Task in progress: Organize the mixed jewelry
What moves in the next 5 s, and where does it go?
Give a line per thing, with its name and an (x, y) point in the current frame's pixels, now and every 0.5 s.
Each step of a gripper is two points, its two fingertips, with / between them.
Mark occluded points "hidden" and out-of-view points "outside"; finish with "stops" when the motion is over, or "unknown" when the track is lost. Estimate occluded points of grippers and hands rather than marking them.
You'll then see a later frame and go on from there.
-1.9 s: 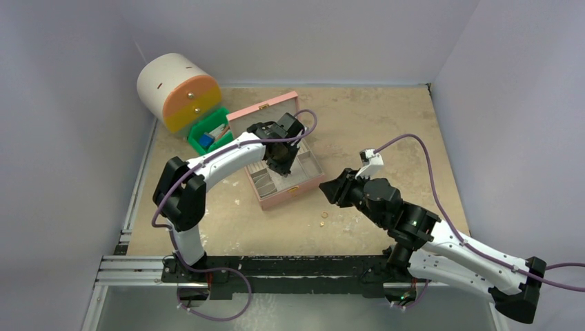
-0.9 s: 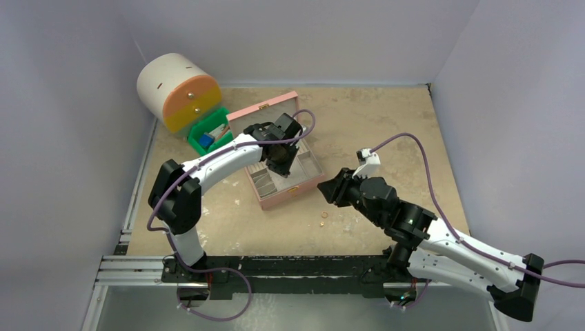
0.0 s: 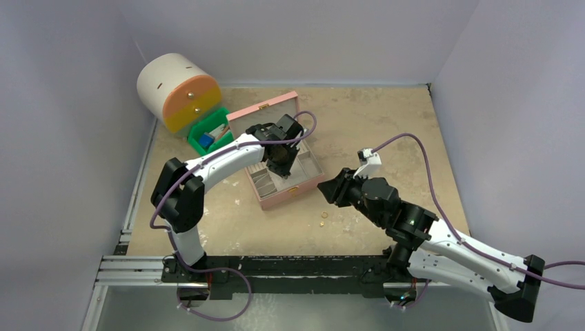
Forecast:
robot's left gripper: (284, 175)/(286, 176) (285, 175)/(287, 176) (285, 174)/(287, 175) (285, 175)/(287, 176) (284, 174)/(288, 176) (277, 165)/(289, 170) (271, 147)/(284, 152) (263, 142)/(278, 146) stops
robot's right gripper: (319, 184)/(325, 184) (318, 184)/(325, 183) (318, 185)/(324, 184) (318, 185)/(324, 184) (318, 185)/(326, 184) (319, 192)/(329, 192) (320, 204)/(330, 204) (319, 214)/(326, 215) (318, 219)/(323, 219) (322, 220)/(325, 220) (324, 220)/(324, 220)

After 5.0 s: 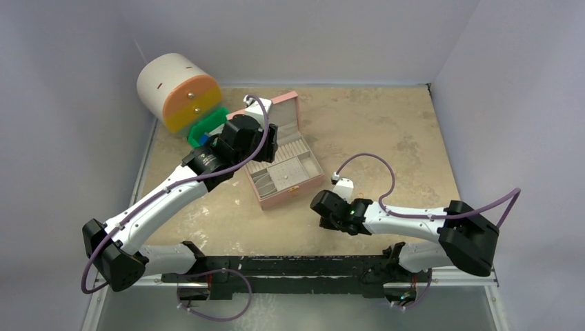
small gold earring: hidden (317, 219) (306, 201) (298, 188) (294, 185) (290, 185) stops
robot's left gripper: (262, 141)/(276, 145) (261, 144)/(275, 147) (262, 162)/(277, 163) (283, 175)/(290, 175) (288, 178)/(287, 178) (288, 183)/(284, 184) stops
robot's right gripper: (324, 220)/(324, 220) (319, 215)/(319, 215) (306, 197)/(306, 197) (300, 184)/(300, 184) (298, 182)/(298, 182) (291, 181)/(291, 181) stops

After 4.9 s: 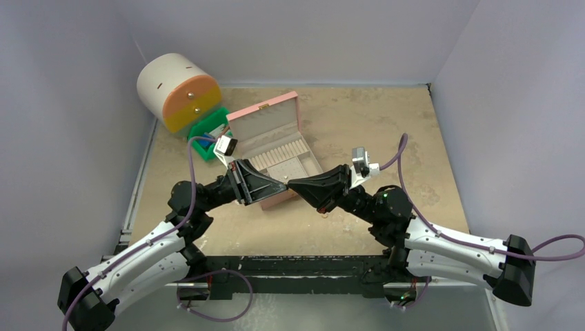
small gold earring: (286, 186) (287, 187) (293, 181) hidden hidden hidden (291, 175) stops
robot's left gripper: (286, 185)/(285, 185) (286, 186)/(286, 186) (291, 181)/(292, 181) (289, 167)/(291, 167) (284, 166)/(286, 167) (287, 168)/(290, 168) (289, 173)/(291, 173) stops
robot's right gripper: (288, 183)/(288, 183) (288, 186)/(290, 177) (300, 183)/(307, 171) (313, 185)/(326, 182) (312, 200)/(325, 198) (307, 212)/(319, 209) (305, 216)/(317, 213) stops

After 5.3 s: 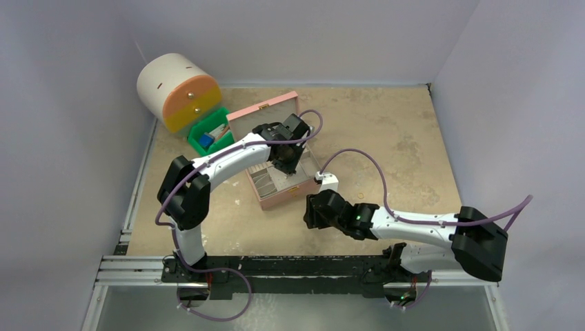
robot's left gripper: (289, 172)/(291, 173) (289, 172)/(291, 173) (289, 173)/(291, 174) (289, 173)/(291, 173) (289, 172)/(291, 173) (289, 172)/(291, 173) (289, 174)/(291, 175) (288, 173)/(293, 175) (288, 172)/(293, 175) (289, 166)/(295, 169) (277, 147)/(286, 150)
robot's right gripper: (304, 218)/(315, 215) (304, 218)/(315, 216) (304, 220)/(315, 217) (304, 220)/(315, 217) (304, 220)/(315, 217) (304, 220)/(315, 218) (304, 220)/(315, 218) (303, 220)/(315, 217) (303, 220)/(315, 217) (310, 215)/(322, 212) (331, 193)/(343, 191)

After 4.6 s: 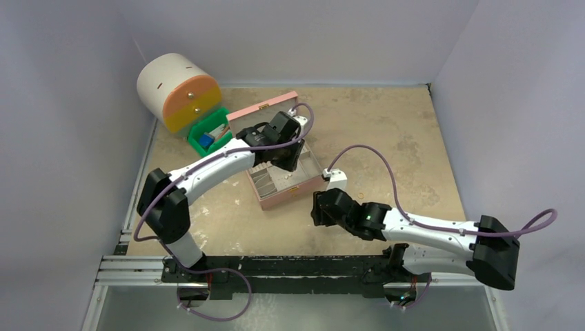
thin gold ring: hidden hidden (331, 198) hidden hidden hidden hidden hidden hidden (283, 217) (283, 218)
robot's left gripper: (289, 165)/(295, 167) (272, 144)/(281, 147) (227, 149)/(240, 151) (218, 153)/(235, 154) (218, 153)/(237, 154) (216, 153)/(240, 155) (215, 154)/(239, 154) (215, 154)/(239, 155) (234, 160)/(255, 163) (264, 185)/(278, 193) (276, 209)/(283, 214)
robot's right gripper: (312, 213)/(324, 210) (332, 190)/(343, 188) (329, 189)/(335, 187) (326, 192)/(331, 191) (326, 193)/(330, 192) (328, 195)/(330, 194) (326, 197)/(327, 197) (324, 197)/(324, 197) (302, 204)/(302, 204) (289, 218)/(289, 218) (283, 221)/(283, 221)

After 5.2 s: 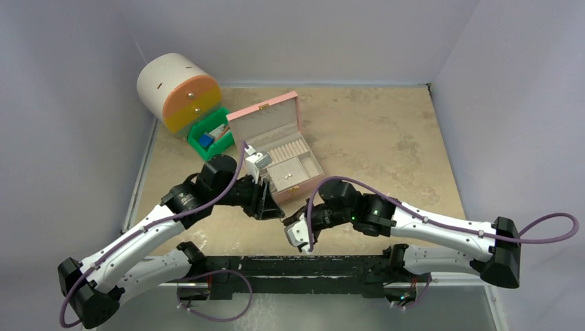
thin gold ring: (282, 219) (282, 219) (282, 219) (282, 217) (279, 204) (277, 189) (276, 181) (276, 180) stops
robot's left gripper: (278, 210)/(284, 214) (281, 212)/(284, 214) (283, 214)/(285, 215) (284, 214)/(284, 215) (281, 204)/(282, 205) (274, 184)/(275, 184) (273, 178)/(274, 179) (273, 175)/(273, 176) stops
robot's right gripper: (283, 223)/(283, 223) (283, 225)/(283, 225) (282, 223)/(282, 223) (283, 222)/(282, 221) (292, 218)/(291, 211) (291, 208)/(294, 198) (282, 203)/(283, 195) (279, 190)/(279, 183) (275, 181)/(275, 175) stops

